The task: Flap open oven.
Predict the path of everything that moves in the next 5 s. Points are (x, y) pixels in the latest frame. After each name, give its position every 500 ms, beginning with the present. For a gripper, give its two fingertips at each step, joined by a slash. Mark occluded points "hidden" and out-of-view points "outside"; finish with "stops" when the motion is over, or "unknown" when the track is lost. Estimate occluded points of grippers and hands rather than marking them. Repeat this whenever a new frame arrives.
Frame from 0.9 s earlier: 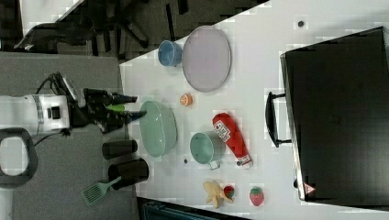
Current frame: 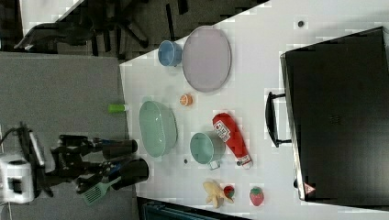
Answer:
blue oven door with black handle: (287, 118) (287, 118) (287, 118) (287, 118) (287, 118) (287, 118) (286, 118) (280, 118) (274, 118) stops
black two-finger gripper: (118, 143)/(120, 166) (150, 143)/(153, 153) (189, 131)/(194, 135) (238, 124)/(241, 128) (282, 122)/(281, 125) (289, 123)/(288, 126) (288, 122)/(288, 125) (277, 120)/(277, 123) (262, 117)/(262, 120) (247, 112)/(247, 116) (232, 108)/(232, 112)

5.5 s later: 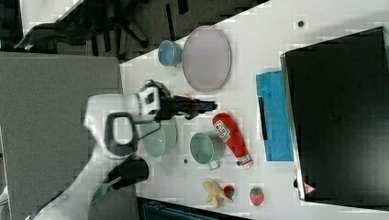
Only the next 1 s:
black two-finger gripper: (216, 104)/(216, 108) (179, 123)/(181, 128) (146, 140)/(149, 146)

